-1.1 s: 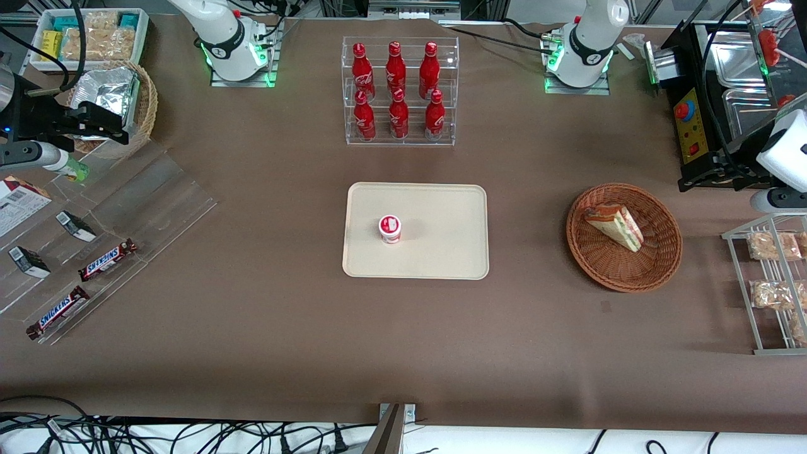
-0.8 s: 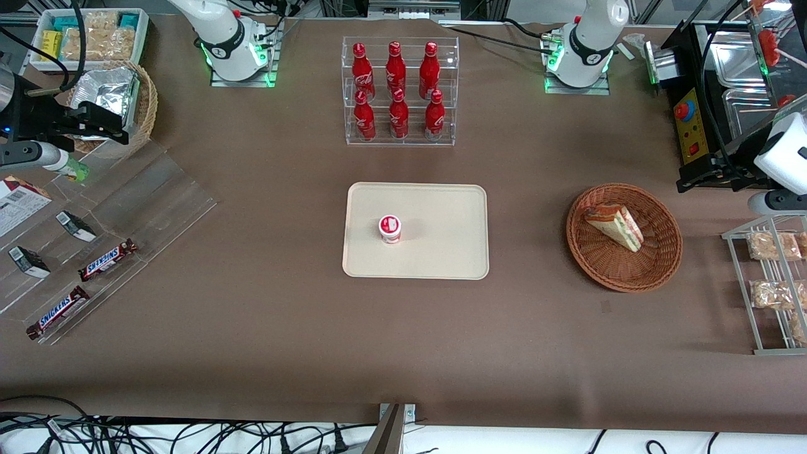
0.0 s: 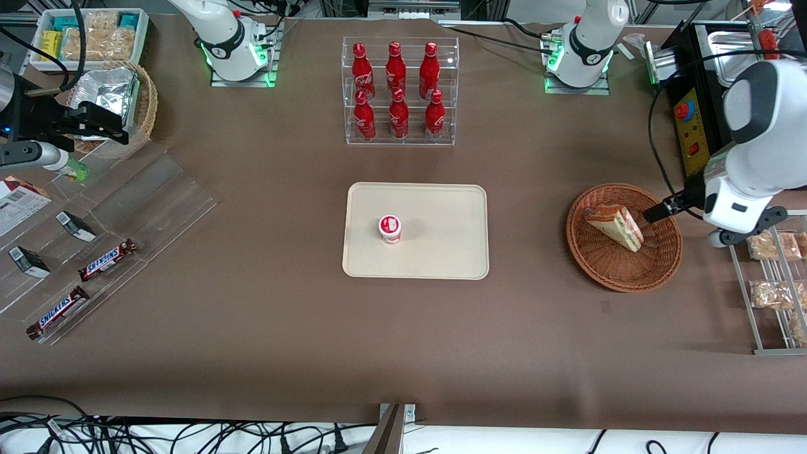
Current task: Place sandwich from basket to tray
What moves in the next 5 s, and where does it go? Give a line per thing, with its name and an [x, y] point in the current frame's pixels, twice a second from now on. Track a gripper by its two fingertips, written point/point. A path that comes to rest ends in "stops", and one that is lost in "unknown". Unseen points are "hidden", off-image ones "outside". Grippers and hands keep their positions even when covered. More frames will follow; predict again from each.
wrapped triangular sandwich: [615, 226] [615, 226] [615, 226] [615, 226] [619, 225] [633, 221] [647, 217] [593, 210] [509, 212] [471, 222] [464, 225]
gripper: [649, 216]/[685, 199] [630, 225]/[656, 201] [619, 230]/[639, 205] [608, 234]/[626, 209] [611, 229]/[618, 219] [631, 224]/[636, 218] [646, 214]/[653, 210] [589, 197]/[598, 196] [493, 189]/[501, 190] [458, 211]/[466, 211] [448, 219]/[455, 219]

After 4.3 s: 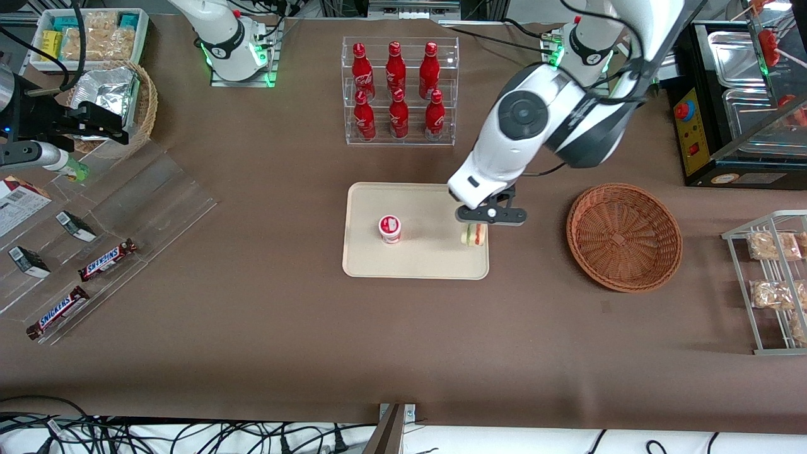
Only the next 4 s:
wrapped triangular sandwich: [474, 221] [467, 224] [459, 227] [453, 230] stops
gripper: [470, 203]/[478, 204] [448, 218]/[455, 218] [448, 222]/[455, 222] [448, 222]/[455, 222] [437, 224]/[465, 221] [468, 240]/[507, 228] [521, 230]/[561, 210] [566, 217]/[609, 201] [651, 196]/[700, 188]

